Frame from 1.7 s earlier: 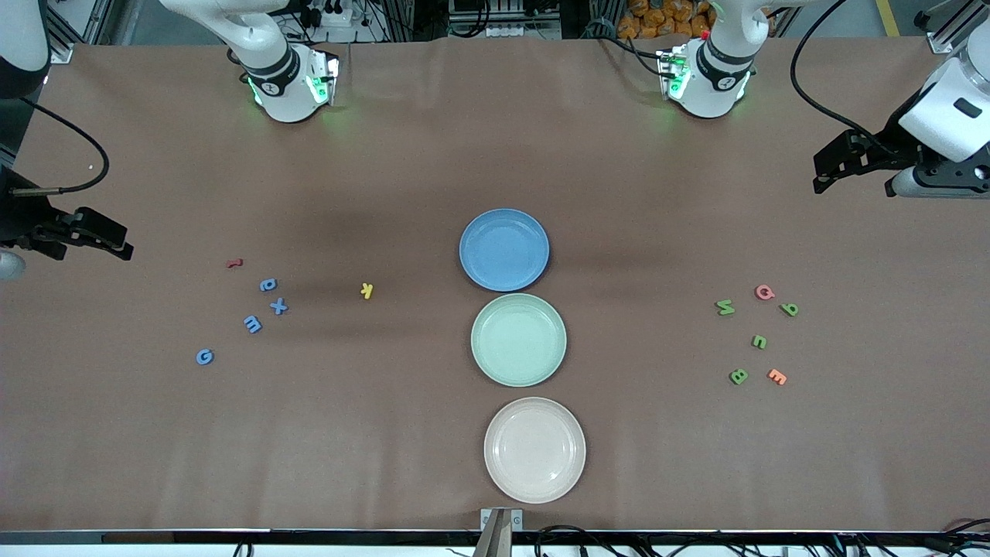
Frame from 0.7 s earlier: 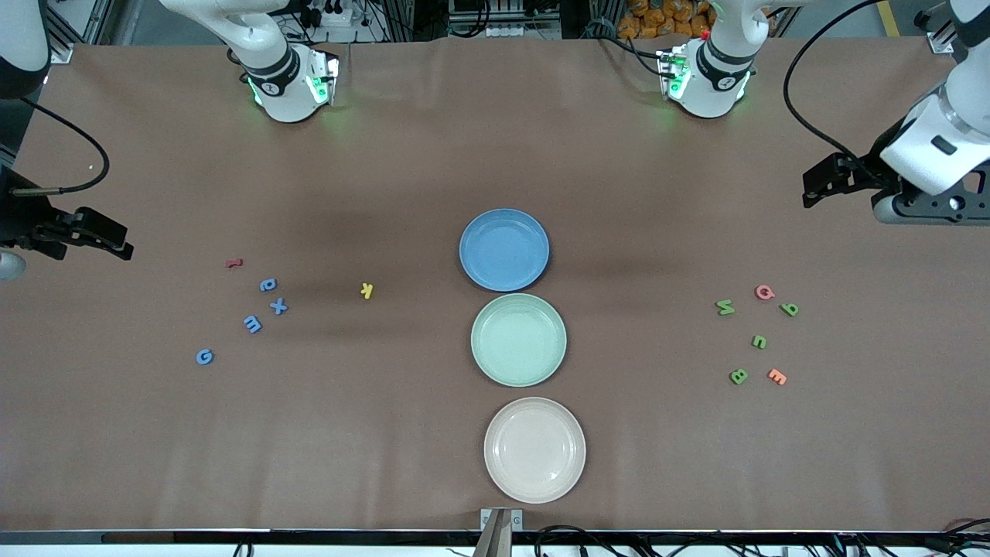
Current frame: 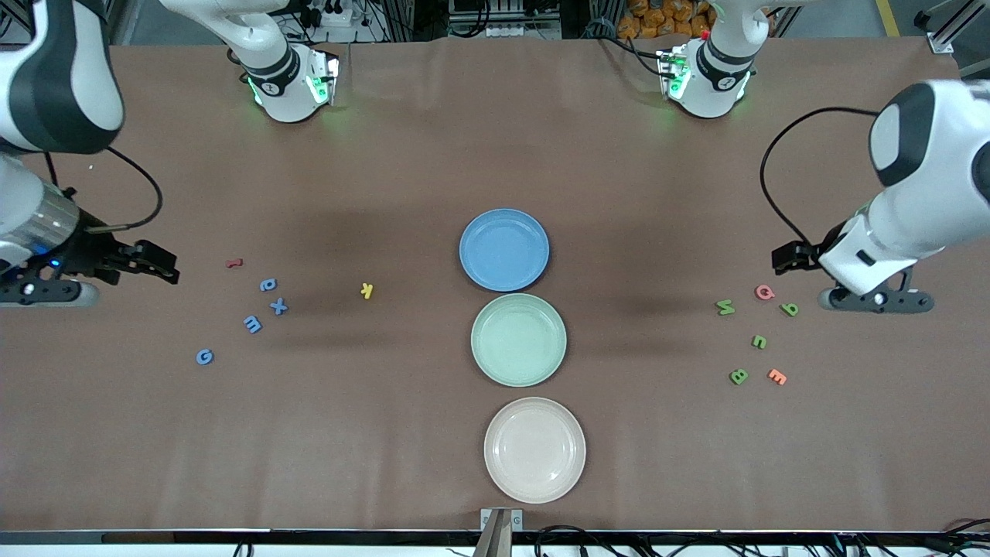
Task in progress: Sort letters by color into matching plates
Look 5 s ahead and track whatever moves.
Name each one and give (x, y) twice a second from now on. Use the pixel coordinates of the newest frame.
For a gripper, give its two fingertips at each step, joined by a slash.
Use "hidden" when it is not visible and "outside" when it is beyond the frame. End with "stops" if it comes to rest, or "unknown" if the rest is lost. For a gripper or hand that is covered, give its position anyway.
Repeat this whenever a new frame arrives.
robot's left gripper: (779, 271)/(834, 273) (766, 296)/(817, 303) (764, 294)/(812, 306) (753, 304)/(797, 319) (754, 320)/(795, 338) (754, 336)/(789, 352) (753, 337)/(787, 351) (749, 337)/(781, 349) (750, 338)/(775, 348) (751, 339)/(773, 347) (751, 340)/(767, 346)
robot's right gripper: (121, 279)/(175, 279) (169, 286)/(218, 283) (195, 286)/(238, 284) (219, 292)/(260, 288) (236, 292)/(275, 288) (246, 286)/(283, 281) (246, 282)/(283, 277) (250, 286)/(285, 281) stops

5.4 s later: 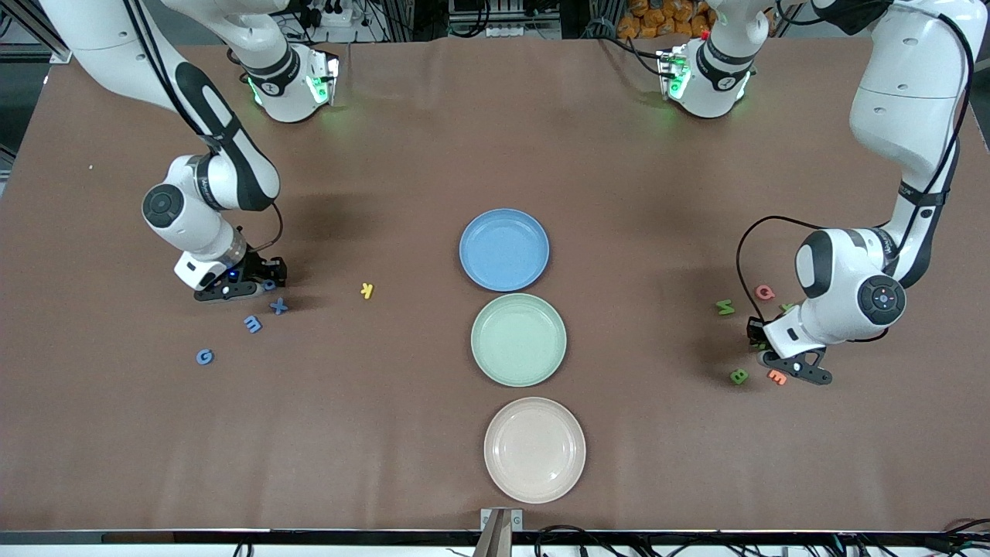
green lowercase letter u: (760, 342) hidden hidden hidden hidden hidden hidden (527, 334) stops
blue lowercase letter a: (268, 285) (268, 285) (268, 285) (269, 281) (283, 284) hidden hidden hidden hidden hidden (487, 258)
robot's left gripper: (753, 342)/(764, 346) (736, 356)/(748, 360) (665, 358)/(677, 363) (599, 345)/(611, 348) (548, 333)/(560, 335) (525, 330)/(541, 331) (532, 344)/(575, 345) (590, 354)/(634, 359) (655, 351)/(700, 356) (700, 333)/(743, 337) (709, 328)/(747, 323)
robot's right gripper: (258, 286)/(282, 282) (260, 285)/(280, 282) (262, 285)/(277, 283) (264, 282)/(279, 279) (275, 282)/(290, 281) (317, 282)/(332, 281) (365, 267)/(381, 268) (417, 269)/(433, 268) (460, 253)/(476, 252) (480, 246)/(499, 244) (460, 252)/(500, 249)

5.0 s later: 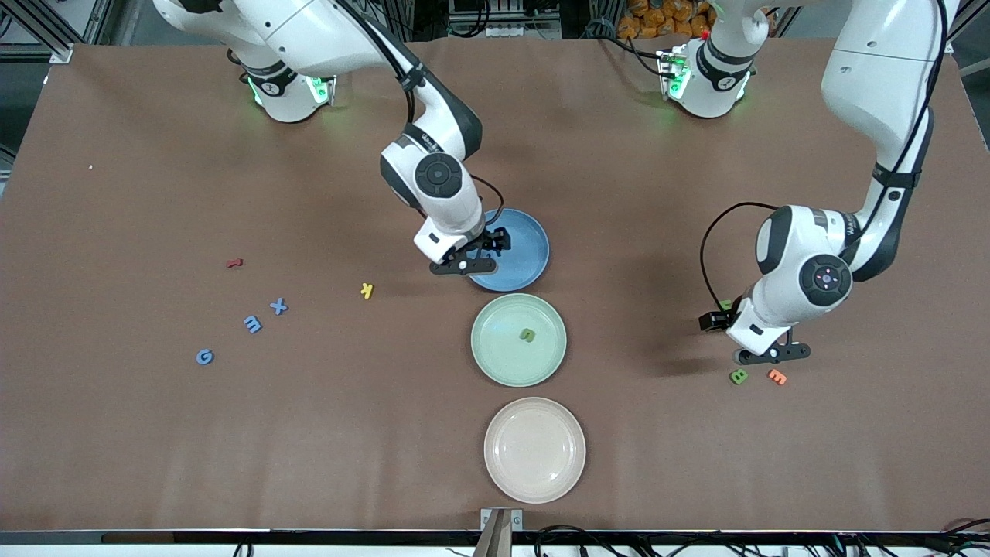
green letter N: (724, 308) hidden hidden hidden hidden (723, 308) (699, 314) (675, 321) (641, 326) (582, 331) (550, 334)
robot's left gripper: (707, 328)/(745, 323) (704, 319)/(740, 313) (709, 314)/(742, 309) (710, 310)/(739, 306) (715, 309)/(742, 304) (720, 309)/(737, 306) (717, 310)/(732, 308) (688, 323)/(703, 321) (621, 321)/(636, 320) (563, 327)/(578, 325) (544, 334)/(558, 330)
robot's right gripper: (458, 253)/(498, 251) (412, 275)/(454, 278) (338, 298)/(378, 310) (272, 314)/(308, 335) (255, 307)/(278, 341) (257, 298)/(278, 331) (258, 294)/(279, 324) (259, 290)/(279, 319) (262, 291)/(282, 319) (266, 293)/(284, 318) (270, 297)/(284, 314)

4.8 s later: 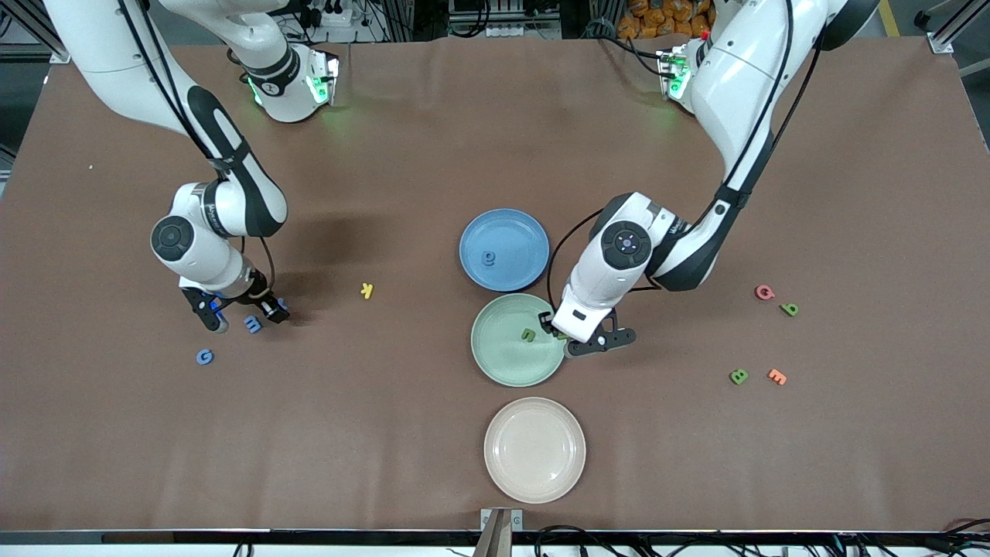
blue letter X: (278, 306) (278, 306) (278, 306) (278, 306) hidden hidden hidden hidden hidden hidden (501, 261)
robot's left gripper: (553, 333)/(568, 329) (538, 335)/(559, 330) (533, 343)/(572, 333) (593, 360)/(636, 355) (647, 364)/(690, 375) (701, 363)/(742, 382) (721, 365)/(761, 389) (720, 367)/(753, 388) (724, 367)/(755, 386) (729, 371)/(746, 382) (732, 377)/(743, 383)
robot's right gripper: (269, 296)/(284, 315) (271, 298)/(283, 314) (272, 301)/(283, 314) (274, 303)/(283, 312) (273, 303)/(285, 309) (266, 304)/(281, 304) (301, 310)/(316, 306) (364, 295)/(379, 287) (428, 274)/(441, 264) (475, 257)/(486, 246) (485, 253)/(504, 234)

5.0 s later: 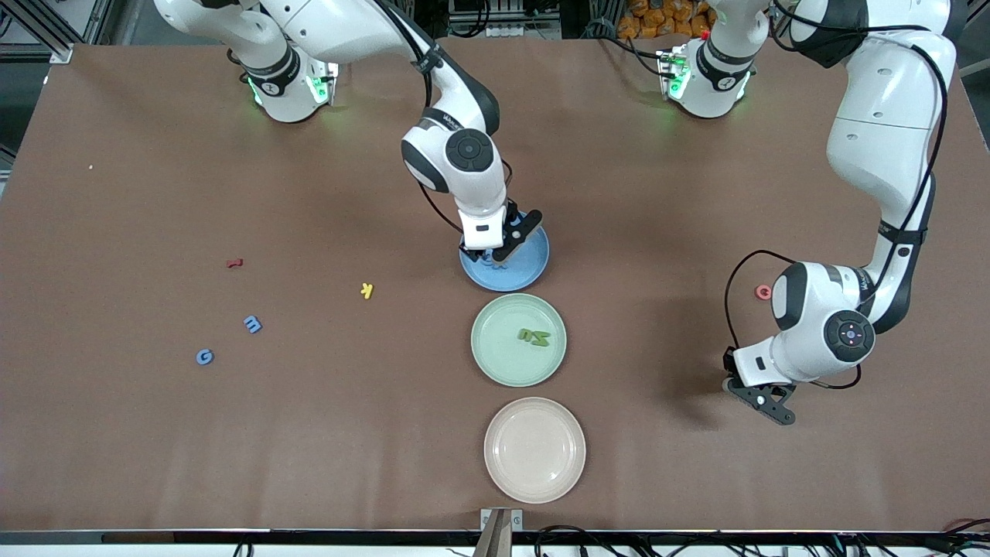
robot's left gripper: (731, 377)/(742, 384) (696, 377)/(707, 384) (633, 367)/(644, 372) (572, 352)/(584, 356) (537, 331)/(549, 334) (537, 329)/(549, 331) (528, 333)/(564, 337) (549, 354)/(592, 356) (628, 354)/(673, 360) (735, 351)/(781, 362) (769, 335)/(812, 337)
robot's right gripper: (484, 255)/(504, 234) (448, 271)/(479, 244) (365, 312)/(401, 283) (271, 336)/(309, 307) (224, 344)/(261, 314) (216, 346)/(250, 316) (223, 345)/(257, 317) (229, 345)/(261, 317) (235, 343)/(263, 318) (242, 338)/(260, 322) (245, 336)/(256, 326)

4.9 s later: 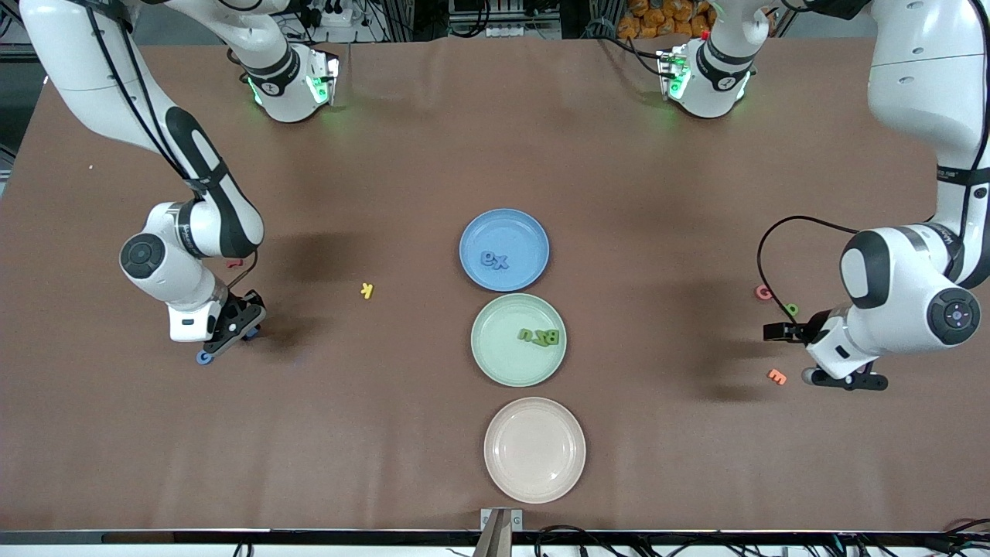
blue lowercase letter m: (251, 330) (251, 330) (251, 330) (254, 326) hidden hidden hidden hidden hidden hidden (500, 251)
robot's left gripper: (766, 337)/(809, 340) (776, 330)/(812, 322) (773, 316)/(801, 305) (783, 312)/(806, 302) (785, 312)/(802, 304) (785, 314)/(803, 305) (783, 313)/(801, 305) (783, 313)/(800, 305) (782, 313)/(798, 306) (785, 312)/(794, 308) (775, 318)/(786, 315)
robot's right gripper: (245, 336)/(257, 326) (246, 335)/(255, 327) (246, 335)/(255, 327) (253, 330)/(263, 323) (280, 320)/(291, 316) (341, 308)/(353, 307) (412, 284)/(424, 284) (481, 260)/(492, 260) (490, 253)/(508, 253) (468, 255)/(508, 255) (420, 282)/(462, 280)

